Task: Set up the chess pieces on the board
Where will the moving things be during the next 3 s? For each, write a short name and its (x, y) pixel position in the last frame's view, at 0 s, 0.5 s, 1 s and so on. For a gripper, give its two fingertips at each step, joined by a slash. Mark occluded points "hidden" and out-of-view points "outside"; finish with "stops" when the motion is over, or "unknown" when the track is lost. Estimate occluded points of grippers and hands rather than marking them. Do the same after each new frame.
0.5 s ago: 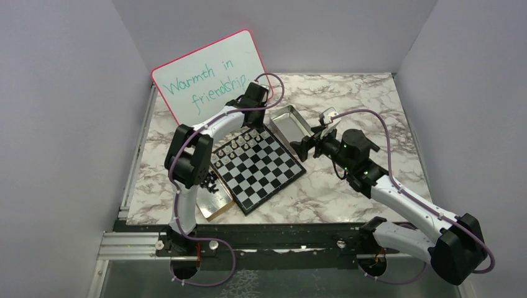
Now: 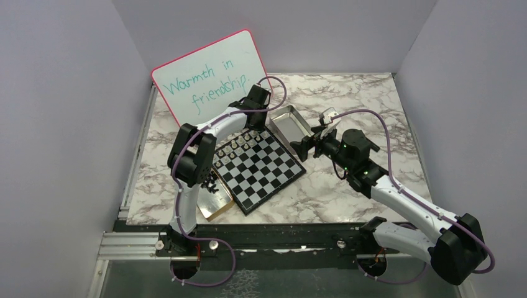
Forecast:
robot's left gripper: (259, 128)/(260, 128) (260, 128)/(262, 128) (260, 128)/(262, 129) (258, 128)/(264, 129) (259, 117)/(268, 119) (248, 104)/(271, 110) (234, 145)/(255, 153)
robot's right gripper: (291, 142)/(310, 128) (291, 142)/(310, 128) (291, 142)/(310, 128) (291, 142)/(310, 128) (291, 143)/(310, 131) (303, 138)/(326, 134) (310, 139)/(333, 138)

